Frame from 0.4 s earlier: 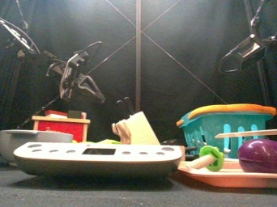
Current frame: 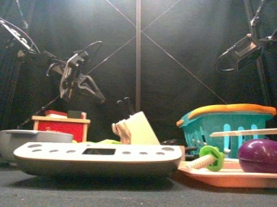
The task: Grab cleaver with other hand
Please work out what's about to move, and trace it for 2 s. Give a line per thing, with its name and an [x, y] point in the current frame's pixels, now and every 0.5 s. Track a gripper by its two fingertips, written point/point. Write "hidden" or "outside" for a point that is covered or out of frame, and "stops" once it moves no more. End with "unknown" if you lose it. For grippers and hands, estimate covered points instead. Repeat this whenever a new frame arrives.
toy cleaver with black handle: [262, 132] [205, 102] [176, 88] [147, 75] [130, 67]
left gripper: [105, 99]/[102, 102] [104, 67]/[102, 70] [109, 63]/[106, 69] [114, 59]/[109, 67] [116, 57]/[111, 67]
right gripper: outside [255, 111]/[262, 109] [219, 97]/[225, 95] [182, 83]/[188, 81] [161, 75]/[166, 73]

